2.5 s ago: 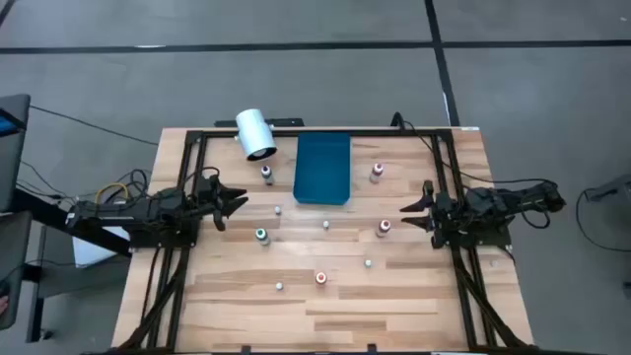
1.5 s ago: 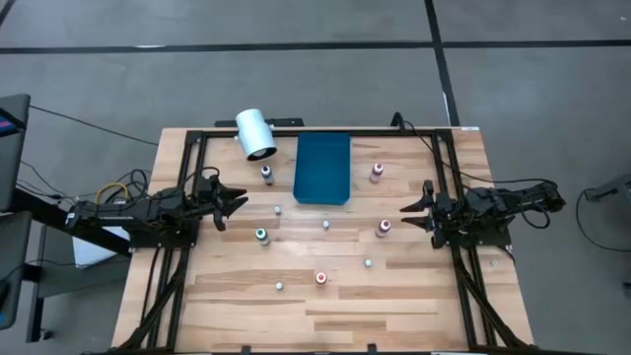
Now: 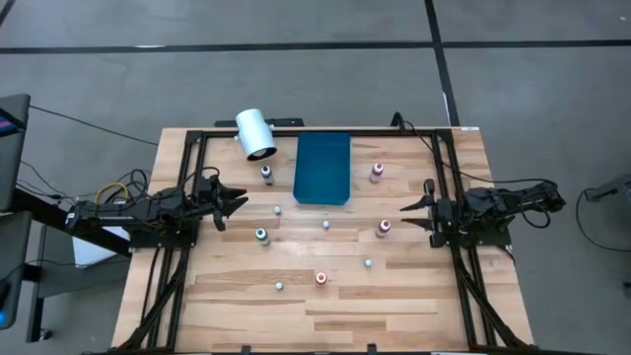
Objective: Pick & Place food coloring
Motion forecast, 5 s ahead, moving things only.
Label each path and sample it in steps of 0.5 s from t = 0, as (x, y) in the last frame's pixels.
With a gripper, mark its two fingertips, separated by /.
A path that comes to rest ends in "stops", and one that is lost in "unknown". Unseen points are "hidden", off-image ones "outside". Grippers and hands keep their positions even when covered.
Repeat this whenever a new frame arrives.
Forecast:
robot's right gripper: (401, 219)/(400, 211) (401, 219)/(400, 211) (401, 219)/(400, 211) (407, 206)/(405, 199) (412, 189)/(410, 184) (413, 186)/(412, 182) (411, 180)/(412, 174) (396, 176)/(399, 169) (385, 177)/(389, 169) (379, 178)/(386, 164) (378, 175)/(384, 161)

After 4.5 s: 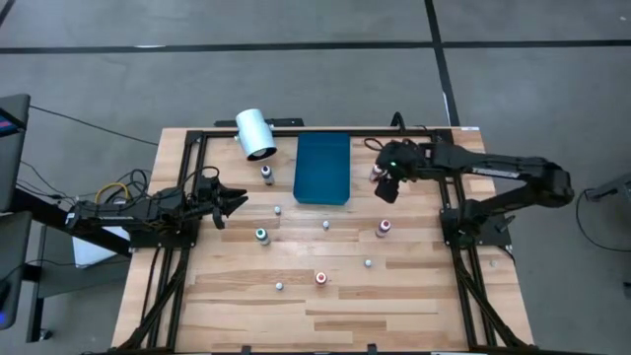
pink food coloring bottle: (376, 174) (376, 174) hidden hidden hidden hidden hidden hidden (373, 165) (371, 167) (363, 171)
robot's right gripper: (379, 178)/(386, 164) (378, 175)/(384, 161) (375, 174)/(381, 161) (374, 173)/(380, 161) (376, 170)/(378, 163) (376, 170)/(378, 164) (379, 168)/(382, 163) (378, 159)/(380, 153) (376, 159)/(378, 152) (375, 159)/(377, 152) (359, 166)/(358, 158)

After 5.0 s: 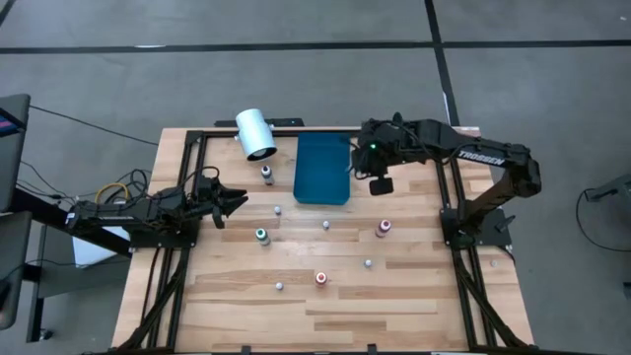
pink food coloring bottle: (363, 171) (333, 174) (332, 174) (334, 177) (335, 181) (339, 176) (341, 175) (341, 175) hidden hidden hidden
robot's right gripper: (359, 166)/(358, 158) (340, 174)/(338, 167) (339, 173)/(337, 166) (339, 159)/(341, 151) (338, 154)/(341, 149) (339, 149)/(340, 147) (339, 149)/(340, 148) (339, 150)/(340, 148) (339, 154)/(340, 151) (329, 175)/(332, 168) (331, 174)/(338, 166)

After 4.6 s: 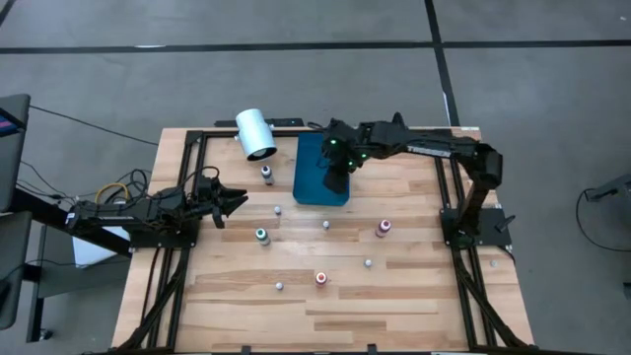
robot's right gripper: (329, 176)/(333, 168) (332, 171)/(339, 164) (329, 164)/(335, 159) (323, 166)/(329, 161) (321, 177)/(326, 171) (310, 173)/(314, 167) (311, 168)/(314, 161) (337, 181)/(338, 173) (351, 181)/(352, 173) (373, 198)/(374, 189) (387, 208)/(389, 200)

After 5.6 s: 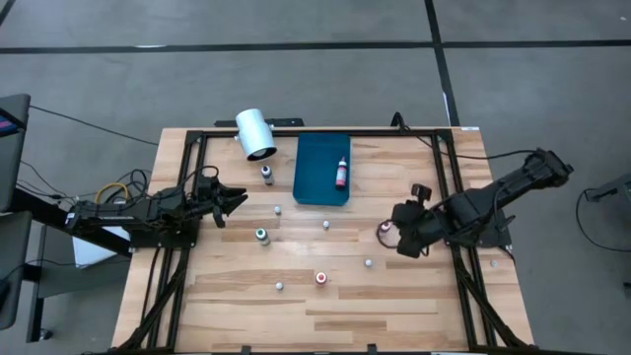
red food coloring bottle: (383, 229) (383, 229) (383, 229) (383, 229) (383, 229) (383, 229) (383, 229) (382, 227) (380, 221) (380, 210) (379, 200)
robot's right gripper: (395, 222)/(397, 213) (399, 227)/(401, 219) (394, 230)/(398, 220) (388, 228)/(394, 214) (383, 229)/(389, 216) (382, 227)/(387, 216) (381, 227)/(386, 217) (382, 225)/(385, 218) (381, 219)/(385, 213) (376, 215)/(380, 209) (379, 197)/(383, 191)

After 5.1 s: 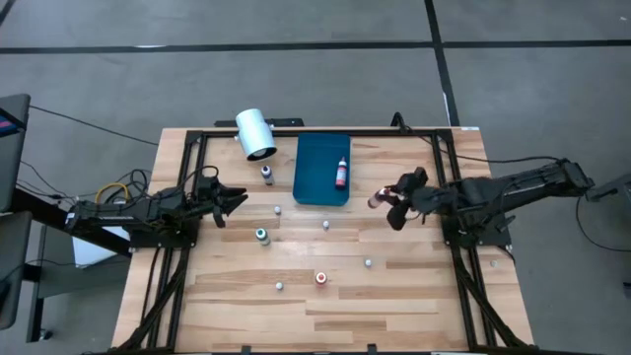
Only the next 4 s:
red food coloring bottle: (379, 198) (372, 206) (364, 210) (353, 205) (341, 186) (336, 162) (335, 146) (338, 147) (340, 147)
robot's right gripper: (381, 194)/(384, 188) (376, 204)/(377, 198) (374, 204)/(374, 198) (357, 199)/(358, 193) (343, 180)/(346, 174) (333, 155)/(336, 149) (332, 142)/(335, 136) (336, 147)/(339, 141) (339, 142)/(342, 136)

